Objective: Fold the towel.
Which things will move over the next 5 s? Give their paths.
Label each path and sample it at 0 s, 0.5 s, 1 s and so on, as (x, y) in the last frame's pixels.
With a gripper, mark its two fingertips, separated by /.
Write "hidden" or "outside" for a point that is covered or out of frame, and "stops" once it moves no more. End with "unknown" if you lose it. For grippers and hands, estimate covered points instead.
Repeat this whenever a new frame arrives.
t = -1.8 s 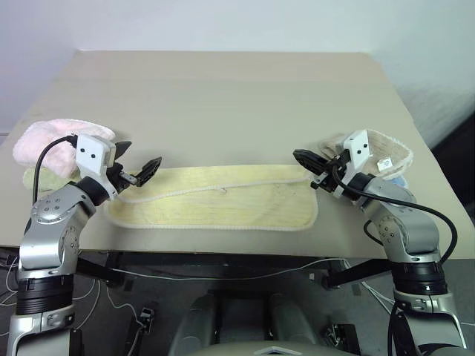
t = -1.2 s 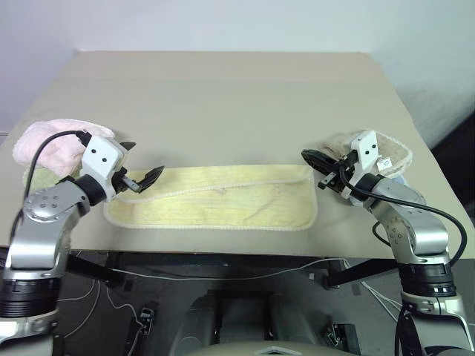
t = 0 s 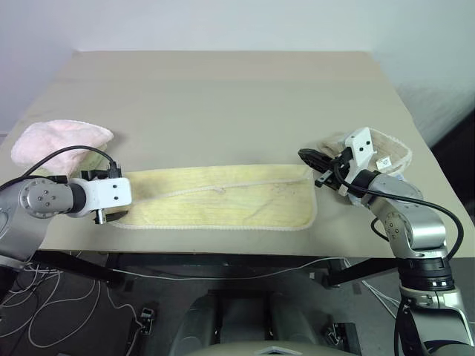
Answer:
yellow towel: (213, 197) (213, 197) (213, 197) (213, 197) (213, 197) (213, 197) (216, 185) (214, 183) (212, 181) (212, 185) (215, 183)
left gripper: (123, 178)/(128, 211) (127, 179)/(131, 199) (127, 179)/(129, 188) (129, 179)/(130, 183) (130, 179)/(132, 182) (134, 178)/(135, 181) (122, 139)/(125, 142) (110, 160)/(114, 164) (98, 181)/(104, 186) (100, 176)/(105, 181) (120, 161)/(124, 165)
right gripper: (300, 149)/(298, 152) (299, 155)/(297, 167) (297, 163)/(295, 185) (300, 162)/(298, 186) (300, 164)/(301, 178) (301, 171)/(302, 174) (318, 138)/(320, 143) (325, 167)/(325, 173) (332, 197)/(331, 202) (329, 202)/(328, 207) (319, 180)/(318, 185)

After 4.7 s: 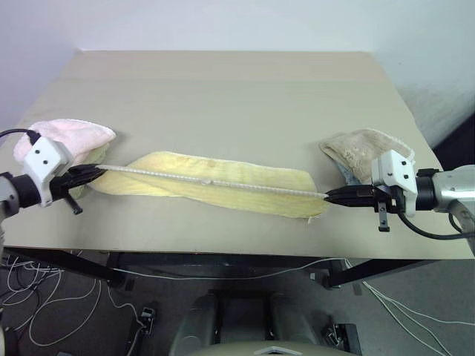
yellow towel: (210, 184) (219, 182) (217, 180) (217, 180) (217, 180) (218, 180) (219, 179) (244, 175) (220, 179) (215, 179) (213, 180)
left gripper: (101, 165)/(106, 170) (133, 158)/(137, 162) (123, 141)/(138, 153) (111, 116)/(134, 133) (174, 144)/(187, 166) (192, 154)/(204, 177) (190, 155)/(202, 178) (190, 155)/(202, 177) (199, 156)/(211, 178) (189, 155)/(203, 175) (176, 155)/(193, 171)
right gripper: (325, 194)/(324, 199) (315, 171)/(314, 175) (315, 168)/(312, 178) (345, 136)/(327, 158) (314, 214)/(316, 217) (304, 191)/(312, 211) (310, 195)/(313, 203) (339, 170)/(341, 174) (261, 174)/(260, 177) (248, 163)/(244, 168) (246, 150)/(238, 158)

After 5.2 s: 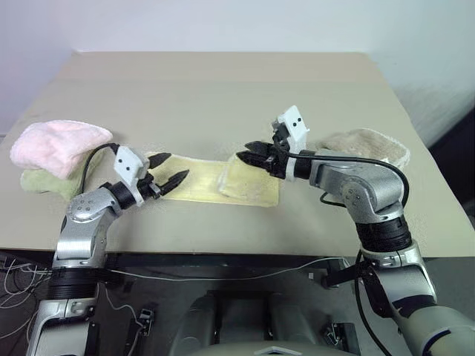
yellow towel: (212, 180) (209, 180) (209, 179) (210, 179) (212, 179) (204, 176) (220, 174) (232, 177) stops
left gripper: (171, 154)/(189, 170) (138, 174)/(157, 172) (137, 175)/(151, 172) (144, 171)/(152, 171) (150, 167)/(153, 169) (134, 157)/(137, 159) (206, 149)/(208, 152) (256, 173)/(257, 175) (250, 174)/(251, 177) (233, 168)/(234, 170) (217, 167)/(219, 169)
right gripper: (245, 145)/(236, 154) (235, 170)/(233, 173) (237, 169)/(235, 171) (242, 161)/(240, 163) (247, 153)/(245, 155) (252, 155)/(250, 158) (266, 148)/(265, 151) (283, 139)/(281, 141) (271, 148)/(268, 150) (251, 161)/(248, 164) (250, 172)/(248, 175)

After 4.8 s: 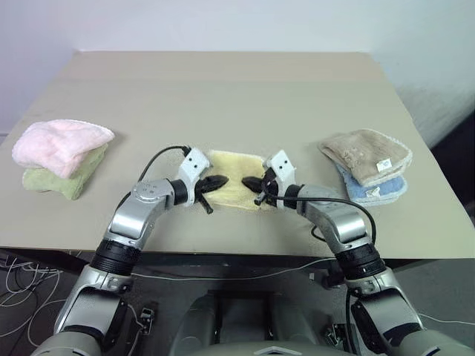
yellow towel: (235, 179) (235, 179) (235, 179) (231, 179) (222, 178) (222, 177) (267, 165) (323, 150) (379, 136) stops
left gripper: (226, 177)/(228, 179) (204, 151)/(205, 153) (184, 158)/(186, 160) (177, 165)/(179, 168) (179, 169)/(180, 171) (180, 170)/(181, 172) (188, 172)/(189, 174) (197, 174)/(198, 176) (206, 176)/(207, 178) (194, 176)/(196, 179) (180, 177)/(182, 179)
right gripper: (243, 178)/(242, 180) (261, 162)/(256, 167) (267, 178)/(269, 183) (253, 182)/(258, 188) (227, 182)/(232, 188) (233, 185)/(237, 189) (277, 170)/(281, 174) (331, 152)/(334, 158) (385, 133)/(388, 141) (352, 130)/(344, 150) (303, 137)/(279, 152)

